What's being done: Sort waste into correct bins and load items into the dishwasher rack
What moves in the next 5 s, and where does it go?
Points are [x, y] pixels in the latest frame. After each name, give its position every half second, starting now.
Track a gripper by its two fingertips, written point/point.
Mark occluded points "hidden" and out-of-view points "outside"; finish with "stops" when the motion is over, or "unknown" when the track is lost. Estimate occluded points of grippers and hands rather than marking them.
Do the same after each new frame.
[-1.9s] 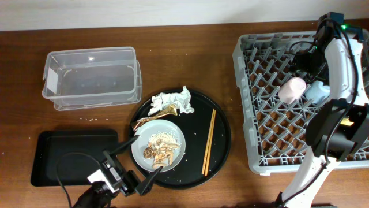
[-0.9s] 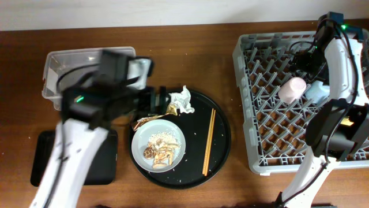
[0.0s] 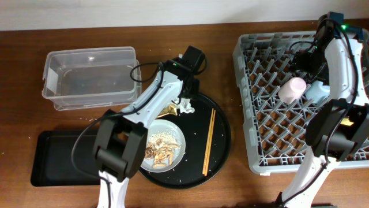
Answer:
large crumpled white napkin: [175, 101] [176, 102] [176, 96] [130, 63] [120, 70] [110, 77] [108, 78] [108, 78] [108, 78] hidden hidden
robot's left gripper: [176, 90]/[193, 92] [180, 98]/[187, 99] [183, 91]/[183, 91] [130, 52]/[130, 52] [94, 65]/[120, 54] [159, 85]/[176, 86] [150, 98]/[165, 97] [150, 104]/[163, 103] [152, 102]/[162, 101] [156, 103]/[156, 103] [123, 53]/[123, 53]

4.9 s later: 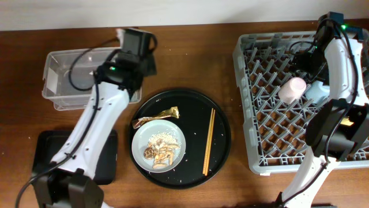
pale grey plate: [159, 146] [159, 146] [159, 146] [159, 146] [159, 146] [159, 146] [159, 146] [160, 145] [158, 144] [152, 144] [140, 144]
rice and peanut shell scraps: [161, 150] [161, 150] [161, 150] [161, 150] [161, 150] [161, 150] [161, 150] [162, 149] [161, 148] [156, 149] [145, 150]
robot's left gripper: [139, 60]/[139, 60] [84, 59]/[111, 46] [123, 77]/[151, 70] [143, 116]/[172, 105] [170, 129]/[195, 124] [179, 131]/[198, 129] [180, 138]/[194, 137] [183, 139]/[191, 139] [185, 140]/[186, 140] [178, 144]/[178, 144] [172, 143]/[172, 143]

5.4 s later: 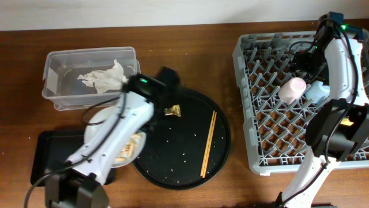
pale grey plate: [115, 137] [103, 138] [91, 138] [78, 139] [79, 139] [79, 139] [80, 138] [84, 132] [71, 131] [77, 133] [86, 133]
rice and peanut shell scraps: [122, 145] [108, 145] [93, 145] [79, 146] [77, 152] [75, 158] [74, 163] [75, 160] stops
robot's left gripper: [143, 126]/[143, 126] [116, 120]/[116, 120] [100, 117]/[100, 117] [94, 114]/[94, 114] [84, 115]/[84, 115] [80, 112]/[80, 112] [80, 119]/[80, 119] [78, 114]/[78, 114] [63, 118]/[63, 118] [67, 120]/[67, 120] [70, 120]/[70, 120]

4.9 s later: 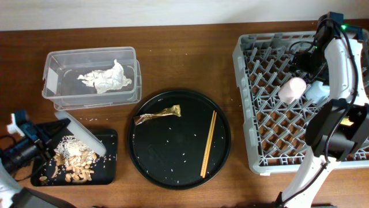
pale grey plate: [81, 133] [106, 130] [142, 133] [170, 142] [178, 146] [180, 147] stops
robot's left gripper: [69, 120]/[69, 120] [103, 121]/[103, 121] [149, 122]/[149, 122] [204, 145]/[204, 145] [193, 147]/[211, 150] [178, 119]/[200, 121] [155, 97]/[173, 114] [146, 97]/[160, 117] [153, 100]/[164, 118] [156, 97]/[167, 115] [159, 100]/[168, 115]

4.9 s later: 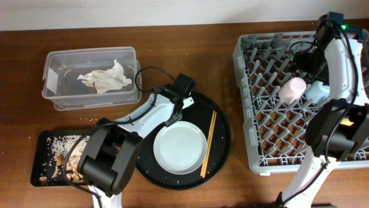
gold wrapper: hidden hidden hidden [91, 57] [82, 73] stops
robot's left gripper: [159, 100]/[168, 116] [164, 108]/[164, 108] [157, 64]/[157, 64] [79, 43]/[80, 42] [76, 58]/[87, 40] [52, 81]/[69, 52] [44, 129]/[64, 98] [45, 134]/[66, 103] stops
robot's right gripper: [294, 74]/[321, 83] [294, 74]/[321, 83] [294, 74]/[321, 83] [294, 74]/[321, 83] [294, 74]/[321, 83] [294, 74]/[321, 83] [294, 74]/[321, 83] [292, 70]/[319, 80] [253, 71]/[273, 85] [227, 85]/[258, 86] [188, 125]/[208, 115]

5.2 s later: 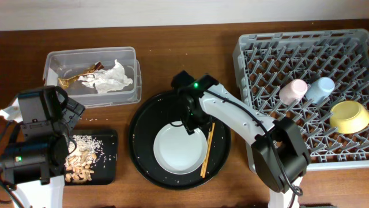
pale grey plate: [180, 147] [180, 147] [178, 146] [183, 132] [224, 70] [269, 50] [266, 57] [259, 59] [257, 56] stops
robot's right gripper: [192, 131]/[208, 123] [193, 134]/[203, 130] [196, 138]/[202, 135] [199, 127]/[199, 127] [259, 59]/[259, 59] [300, 49]/[301, 49] [289, 56]/[289, 56] [257, 60]/[275, 59] [222, 85]/[243, 82] [202, 118]/[215, 119] [199, 127]/[213, 131]

